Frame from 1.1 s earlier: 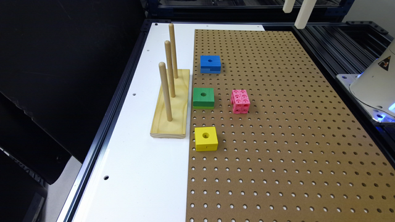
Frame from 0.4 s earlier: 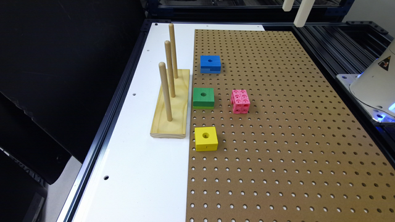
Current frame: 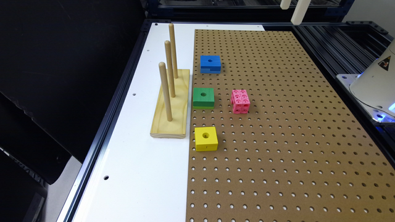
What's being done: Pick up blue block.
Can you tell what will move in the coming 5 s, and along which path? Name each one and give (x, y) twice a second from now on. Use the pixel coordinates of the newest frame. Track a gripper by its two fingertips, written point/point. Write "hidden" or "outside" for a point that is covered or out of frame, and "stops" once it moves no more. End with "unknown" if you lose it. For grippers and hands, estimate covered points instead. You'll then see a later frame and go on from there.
robot gripper: (296, 23)/(284, 8) (288, 22)/(278, 7) (273, 17)/(266, 4) (263, 15)/(257, 1) (251, 10)/(246, 0) (243, 8)/(239, 0) (241, 9)/(237, 0) (238, 15)/(234, 4) (230, 36)/(227, 22) (227, 48)/(225, 33) (222, 52)/(219, 38)

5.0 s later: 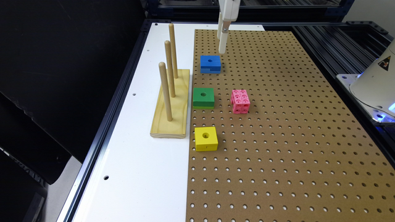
blue block: (210, 64) (210, 64) (210, 64) (210, 64) (210, 64) (210, 64) (210, 65) (210, 65) (210, 61) (212, 48) (214, 33)
robot gripper: (222, 52)/(219, 38) (219, 59)/(217, 43) (216, 61)/(214, 46) (215, 64)/(213, 49) (212, 74)/(210, 57) (209, 74)/(208, 59) (209, 75)/(208, 61) (209, 75)/(209, 63) (209, 72)/(209, 60) (210, 59)/(210, 47) (212, 44)/(212, 33)

